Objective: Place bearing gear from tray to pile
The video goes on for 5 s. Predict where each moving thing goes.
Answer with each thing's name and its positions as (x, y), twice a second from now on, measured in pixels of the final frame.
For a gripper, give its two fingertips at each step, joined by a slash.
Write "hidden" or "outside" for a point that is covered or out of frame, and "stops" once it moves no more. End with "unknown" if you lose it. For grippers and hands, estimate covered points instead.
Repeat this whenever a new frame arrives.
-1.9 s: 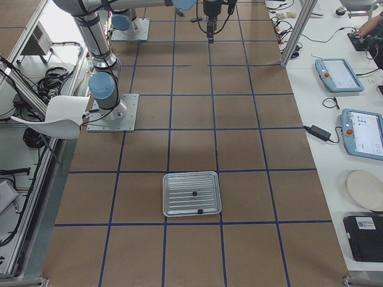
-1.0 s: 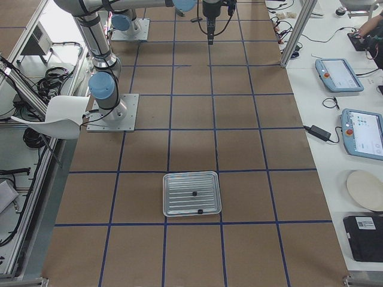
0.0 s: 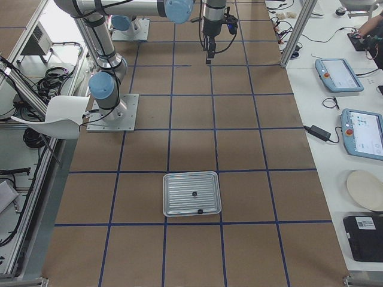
small black bearing gear: (194, 194) (194, 194) hidden hidden hidden hidden hidden hidden (203, 184) (205, 152) (207, 94)
robot's right gripper: (206, 50)/(208, 63) (197, 80)/(204, 95) (192, 138)/(203, 156) (192, 179)/(201, 195) (189, 187)/(197, 201) (190, 189)/(197, 200) (192, 189)/(198, 200) (193, 191)/(198, 199) (195, 190)/(197, 194) (201, 147)/(203, 152) (207, 89)/(207, 93)

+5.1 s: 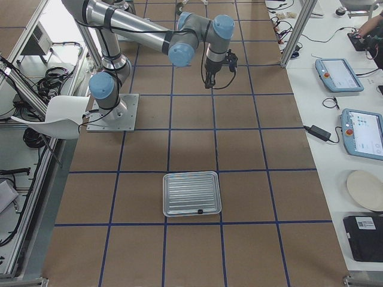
small black bearing gear: (208, 87) (210, 63) (209, 63) (207, 65) hidden hidden hidden (207, 65) (207, 65) (208, 66) (208, 49)
robot's left gripper: outside outside outside outside outside/(206, 0) (213, 24)/(214, 31) (212, 47)/(212, 57) (208, 58)/(209, 68) (208, 63)/(209, 69) (208, 65)/(208, 67) (211, 57)/(211, 59)
robot's right gripper: (207, 85)/(207, 88) (210, 60)/(210, 63) (208, 59)/(207, 62) (210, 56)/(210, 62) (221, 52)/(221, 63) (217, 78)/(220, 91) (207, 116)/(214, 132) (192, 158)/(205, 173) (184, 191)/(203, 200) (192, 203)/(212, 202) (196, 209)/(215, 205)

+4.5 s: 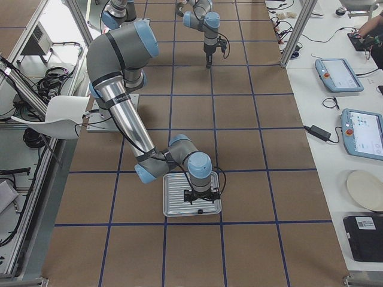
small black bearing gear: (208, 66) (208, 49) (208, 32) (207, 17) (204, 10) (203, 10) stops
small black bearing gear: (200, 211) (200, 211) (200, 211) (200, 211) (199, 212) (199, 195) (201, 167) (203, 139) (203, 110) (208, 84) (209, 75)
robot's left gripper: (208, 65)/(208, 67) (211, 56)/(211, 59) (211, 32)/(211, 35) (206, 15)/(206, 17) (204, 9)/(204, 11) (203, 8)/(202, 10) (205, 2)/(203, 9) (211, 4)/(209, 10) (217, 2)/(215, 7) (216, 7)/(214, 12) (213, 15)/(213, 20)
robot's right gripper: (193, 203)/(212, 202) (196, 209)/(215, 205) (194, 211)/(211, 208) (193, 213)/(208, 211) (196, 214)/(202, 213) (194, 208)/(199, 208) (194, 171)/(198, 173) (195, 133)/(198, 136) (198, 106)/(200, 109) (208, 78)/(209, 82) (213, 61)/(213, 64)

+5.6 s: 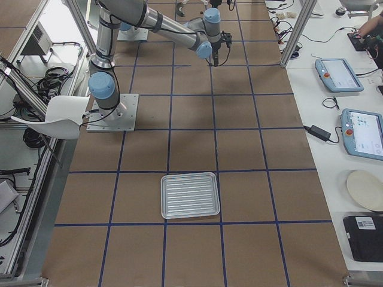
robot's left gripper: (212, 20)/(212, 26) (210, 32)/(211, 39) (207, 52)/(209, 59) (208, 59)/(209, 66) (210, 60)/(211, 68) (210, 63)/(211, 68) (211, 64)/(211, 66) (215, 46)/(216, 49) (212, 20)/(212, 22) (202, 8)/(202, 10) (199, 7)/(198, 9)
robot's right gripper: (214, 58)/(215, 66) (220, 46)/(220, 58) (214, 33)/(214, 44) (202, 40)/(201, 51) (201, 40)/(200, 51) (207, 39)/(206, 50) stops

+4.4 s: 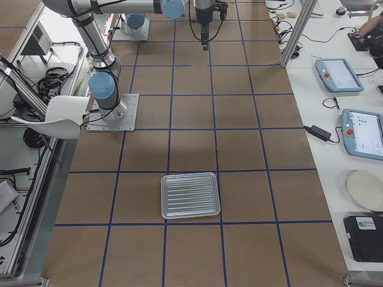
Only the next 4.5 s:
robot's left gripper: (205, 10)/(204, 12) (199, 6)/(198, 8) (199, 9)/(198, 11) (201, 9)/(200, 10) (203, 8)/(202, 10) outside/(209, 5) outside/(216, 1) outside outside outside

